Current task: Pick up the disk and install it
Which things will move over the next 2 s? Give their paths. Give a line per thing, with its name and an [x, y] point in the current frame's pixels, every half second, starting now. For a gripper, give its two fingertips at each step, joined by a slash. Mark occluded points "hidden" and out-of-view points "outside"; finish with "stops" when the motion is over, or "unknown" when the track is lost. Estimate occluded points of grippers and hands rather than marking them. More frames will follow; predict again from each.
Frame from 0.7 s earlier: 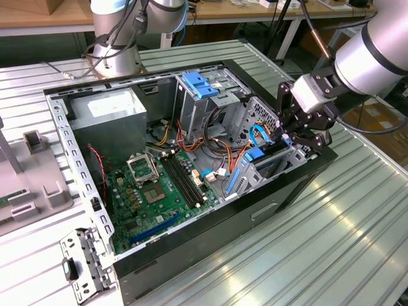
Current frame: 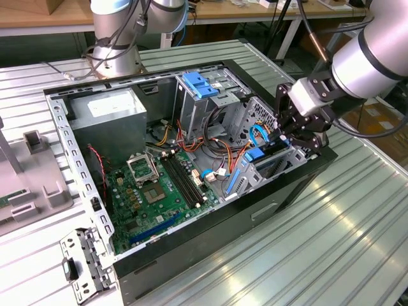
gripper: [274, 136]/[274, 136] [273, 137]/[273, 137] [272, 137]/[273, 138] [272, 131]/[272, 132] [275, 125]/[275, 125]

